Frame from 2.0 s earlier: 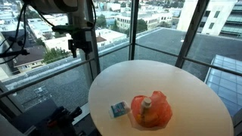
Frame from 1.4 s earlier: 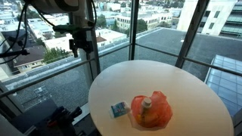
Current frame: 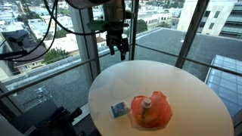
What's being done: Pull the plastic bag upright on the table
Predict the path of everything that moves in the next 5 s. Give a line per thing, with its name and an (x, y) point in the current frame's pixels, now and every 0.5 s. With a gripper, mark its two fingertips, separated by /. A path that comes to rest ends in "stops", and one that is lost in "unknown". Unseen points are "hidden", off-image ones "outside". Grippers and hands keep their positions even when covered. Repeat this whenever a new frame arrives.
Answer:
gripper: (123, 60)/(113, 55) (129, 64)/(119, 58) (128, 63)/(119, 57) (137, 62)/(128, 56) (150, 70)/(141, 62) (160, 80)/(151, 72) (161, 89)/(151, 81) (161, 96)/(150, 88) (162, 96)/(151, 89) (162, 96)/(151, 90) (160, 97)/(153, 93)

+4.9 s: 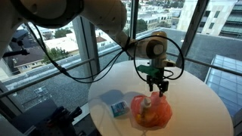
gripper: (161, 96)/(152, 91) (158, 96)/(156, 95) (159, 93)/(159, 93) (163, 90)/(159, 88) (164, 93)/(154, 88) (161, 99)/(151, 92) (158, 101)/(151, 97) (155, 99)/(155, 99) (159, 93)/(159, 93) (159, 88)/(159, 88) (160, 86)/(160, 86)

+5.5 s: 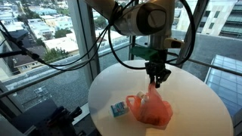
gripper: (157, 88)/(153, 84) (150, 85)/(139, 78) (143, 86)/(131, 78) (136, 86)/(125, 80) (134, 88)/(123, 82) (134, 91)/(123, 84) (136, 95)/(125, 88) (134, 100)/(123, 93) (132, 102)/(123, 97) (128, 101)/(126, 99) (130, 94)/(130, 94)

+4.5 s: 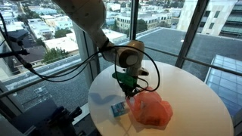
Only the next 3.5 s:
orange plastic bag: (151, 108) (151, 108) (150, 106) (150, 104) (150, 102) stops
gripper: (128, 100)/(127, 99) (131, 93)/(130, 93) (134, 86)/(133, 86) (137, 77)/(137, 77) (138, 76)/(136, 75) (140, 80)/(130, 75) (134, 76)/(122, 70) (124, 74)/(113, 67)

